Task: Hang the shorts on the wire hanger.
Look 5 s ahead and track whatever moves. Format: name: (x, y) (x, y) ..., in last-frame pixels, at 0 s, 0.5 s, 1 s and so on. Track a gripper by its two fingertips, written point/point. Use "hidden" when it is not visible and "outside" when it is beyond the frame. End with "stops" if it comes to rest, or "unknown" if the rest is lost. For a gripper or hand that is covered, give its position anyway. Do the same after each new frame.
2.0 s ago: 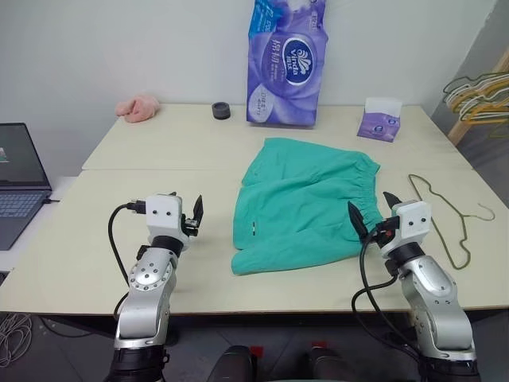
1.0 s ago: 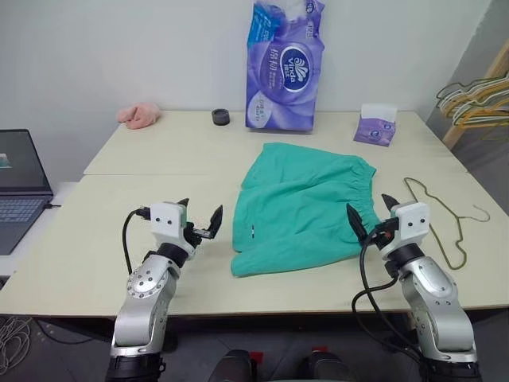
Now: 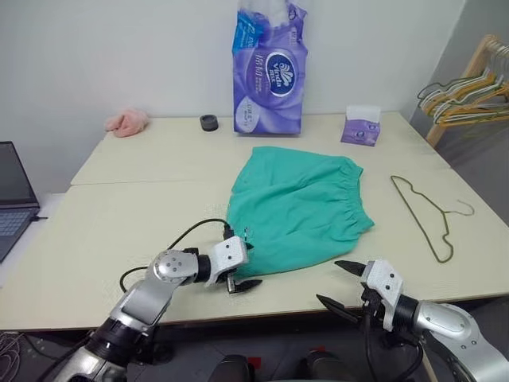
teal green shorts: (295, 209) (292, 205) (289, 204) (284, 218) (280, 243) (281, 255) (283, 263) (281, 265) (277, 271) stops
olive green wire hanger: (430, 217) (425, 213) (420, 209) (419, 209) (419, 209) (418, 208) (419, 208) (420, 208) (413, 206) (408, 208) (402, 208)
left gripper: (254, 247)/(262, 281) (252, 251)/(256, 262) (251, 252)/(254, 256) (246, 276)/(248, 279) (237, 321)/(240, 323) (243, 330)/(244, 342) (258, 310)/(258, 346) (279, 242)/(288, 280) (295, 209)/(306, 244) (299, 212)/(311, 247) (298, 213)/(311, 247)
right gripper: (316, 294)/(334, 262) (346, 263)/(352, 231) (346, 237)/(345, 217) (334, 236)/(332, 233) (335, 266)/(333, 264) (352, 281)/(350, 270) (368, 286)/(364, 251) (397, 225)/(423, 200) (422, 228)/(445, 210) (420, 236)/(439, 215) (422, 238)/(426, 234)

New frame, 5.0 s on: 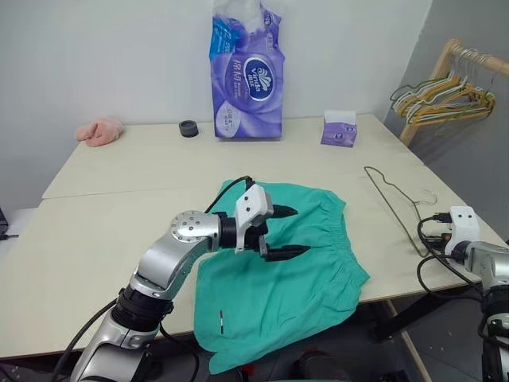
olive green wire hanger: (402, 208) (360, 174) (309, 197) (285, 196) (282, 197) (282, 201) (289, 210) (299, 223) (321, 229) (351, 229) (381, 230)
left gripper: (298, 213)/(311, 247) (244, 176)/(262, 201) (231, 205)/(242, 225) (244, 220)/(252, 243) (252, 232)/(255, 244) (251, 240)/(254, 244) (255, 239)/(257, 243) (260, 238)/(262, 243) (258, 231)/(261, 237) (252, 215)/(256, 226) (245, 200)/(252, 214)
right gripper: (422, 238)/(426, 234) (397, 201)/(398, 197) (362, 197)/(361, 193) (342, 189)/(341, 185) (337, 189)/(337, 185) (336, 189)/(336, 184) (333, 220)/(338, 198) (331, 249)/(341, 216) (345, 259)/(351, 237) (369, 268)/(374, 254) (393, 277)/(396, 271)

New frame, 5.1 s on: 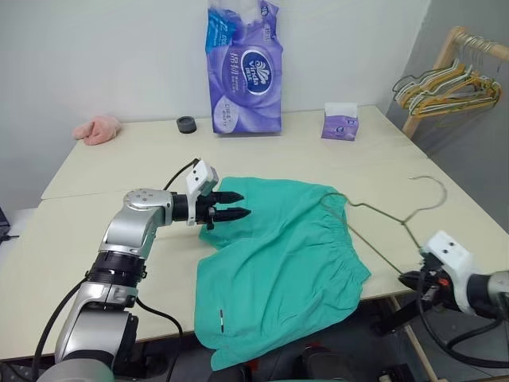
teal green shorts: (278, 270) (275, 270) (274, 271) (274, 271) (274, 269) (275, 262) (271, 264) (269, 268) (268, 269) (267, 272) (271, 273)
olive green wire hanger: (387, 230) (402, 237) (378, 232) (366, 221) (353, 209) (335, 189) (312, 201) (301, 213) (301, 216) (303, 218) (310, 223)
left gripper: (244, 197)/(251, 212) (253, 208)/(260, 223) (258, 211)/(264, 227) (258, 208)/(264, 224) (255, 198)/(264, 214) (243, 172)/(259, 193) (244, 174)/(257, 203) (250, 213)/(258, 242) (258, 230)/(261, 235) (262, 234)/(264, 239) (268, 241)/(271, 246)
right gripper: (398, 279)/(401, 275) (412, 287)/(415, 283) (394, 276)/(398, 272) (391, 264)/(394, 260) (373, 247)/(376, 242) (348, 227)/(350, 224) (331, 230)/(333, 226) (327, 233)/(329, 230) (329, 235)/(331, 231) (333, 243)/(334, 235) (352, 263)/(354, 240)

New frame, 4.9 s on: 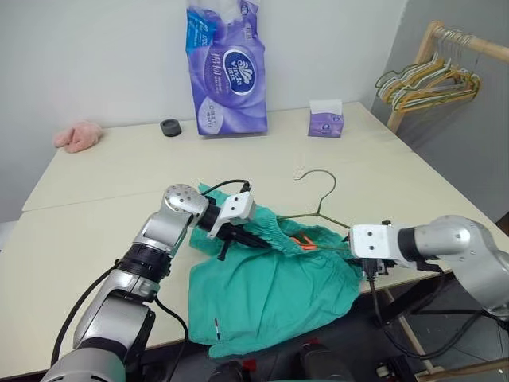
teal green shorts: (271, 273) (271, 271) (265, 275) (269, 275) (281, 278) (283, 273) (289, 275) (290, 275) (289, 276) (290, 275) (298, 272)
olive green wire hanger: (311, 224) (307, 220) (305, 216) (303, 214) (301, 212) (291, 220) (298, 223) (300, 220) (304, 218) (295, 232) (300, 236)
left gripper: (269, 242)/(271, 247) (266, 240)/(269, 244) (264, 236)/(266, 240) (261, 234)/(263, 238) (256, 233)/(259, 238) (246, 236)/(248, 240) (254, 237)/(256, 241) (254, 240)/(257, 244) (256, 240)/(258, 244) (247, 246)/(249, 250) (254, 245)/(257, 249)
right gripper: (344, 261)/(343, 240) (381, 271)/(400, 240) (333, 287)/(358, 269) (330, 266)/(350, 259) (353, 255)/(357, 253) (355, 260)/(358, 258) (363, 266)/(367, 263) (364, 271)/(367, 269) (361, 276)/(364, 274) (361, 275)/(364, 273) (358, 263)/(361, 260)

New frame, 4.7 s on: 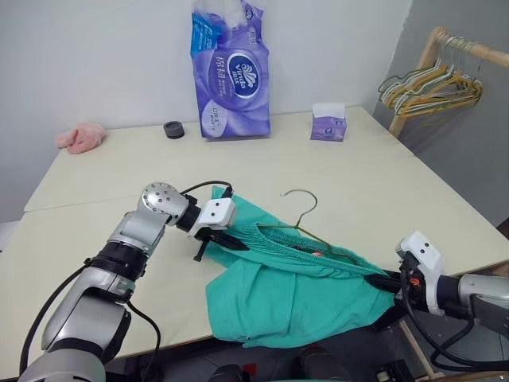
teal green shorts: (292, 275) (302, 270) (310, 266) (312, 264) (311, 266) (312, 268) (314, 271) (315, 274) (317, 277) (321, 282) (323, 281)
olive green wire hanger: (295, 236) (304, 235) (312, 234) (317, 236) (317, 236) (316, 235) (315, 234) (315, 233) (316, 239) (320, 243) (323, 241)
left gripper: (247, 246)/(250, 250) (259, 245)/(261, 249) (270, 244)/(271, 248) (274, 244)/(275, 248) (274, 245)/(275, 249) (273, 240)/(275, 247) (271, 226)/(273, 241) (270, 213)/(269, 234) (262, 217)/(260, 228) (254, 218)/(252, 225) (256, 216)/(253, 231)
right gripper: (363, 277)/(367, 275) (355, 254)/(357, 251) (349, 239)/(352, 230) (355, 258)/(363, 222) (348, 263)/(362, 232) (344, 265)/(356, 241) (348, 260)/(354, 248) (352, 257)/(354, 253) (356, 265)/(358, 261) (362, 271)/(364, 267) (362, 268)/(364, 264)

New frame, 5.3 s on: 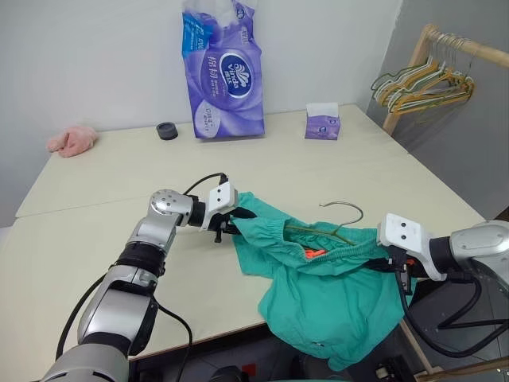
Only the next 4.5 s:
teal green shorts: (324, 281) (328, 279) (355, 262) (465, 219) (489, 229) (496, 255) (499, 253) (499, 247) (497, 254) hidden
olive green wire hanger: (325, 240) (351, 227) (406, 216) hidden hidden hidden hidden hidden hidden hidden
left gripper: (257, 216)/(254, 234) (249, 181)/(256, 198) (305, 218)/(305, 242) (373, 208)/(372, 239) (419, 166)/(425, 201) (445, 148)/(455, 183) (448, 148)/(458, 182) (448, 149)/(458, 184) (402, 148)/(413, 179) (261, 154)/(278, 166)
right gripper: (362, 266)/(364, 262) (371, 271)/(375, 267) (404, 262)/(407, 259) outside outside outside outside outside outside (349, 156)/(388, 137)

